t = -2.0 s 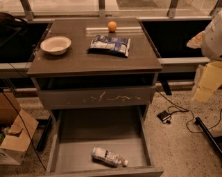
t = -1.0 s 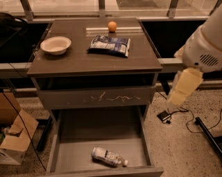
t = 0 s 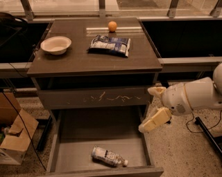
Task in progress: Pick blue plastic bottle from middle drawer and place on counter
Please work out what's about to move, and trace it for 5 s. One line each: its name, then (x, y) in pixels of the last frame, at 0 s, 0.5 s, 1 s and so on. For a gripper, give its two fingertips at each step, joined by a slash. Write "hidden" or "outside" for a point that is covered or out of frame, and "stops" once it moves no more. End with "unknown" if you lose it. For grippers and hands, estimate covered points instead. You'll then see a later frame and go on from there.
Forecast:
robot gripper: (140, 130)/(148, 90) (134, 135)/(141, 96) (124, 146)/(132, 110) (113, 160)/(122, 127) (107, 164)/(118, 134) (104, 164)/(116, 136) (101, 164)/(113, 138) (98, 162)/(111, 138) (95, 161)/(109, 137) (94, 157)/(107, 139) (94, 156)/(102, 143)

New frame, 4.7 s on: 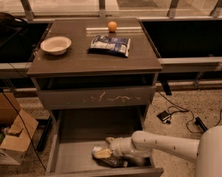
blue-labelled plastic bottle: (109, 157) (108, 157) (107, 157) (111, 149) (119, 133) (129, 110) (132, 97) (131, 94) (129, 83) (121, 60) (110, 49)
robot gripper: (94, 155)/(106, 139) (93, 157)/(101, 145) (93, 156)/(98, 145) (97, 147)/(102, 136) (104, 131)/(110, 119) (112, 108)/(118, 96) (114, 96)/(121, 83) (113, 93)/(119, 79) (110, 83)/(115, 68) (102, 65)/(106, 46) (91, 55)/(93, 35)

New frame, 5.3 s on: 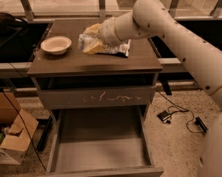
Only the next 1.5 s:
blue-labelled plastic bottle: (102, 45) (98, 49) (94, 52) (93, 53)
robot gripper: (84, 52)/(84, 32) (80, 54)/(81, 37) (77, 57)/(79, 41) (76, 62)/(79, 39)

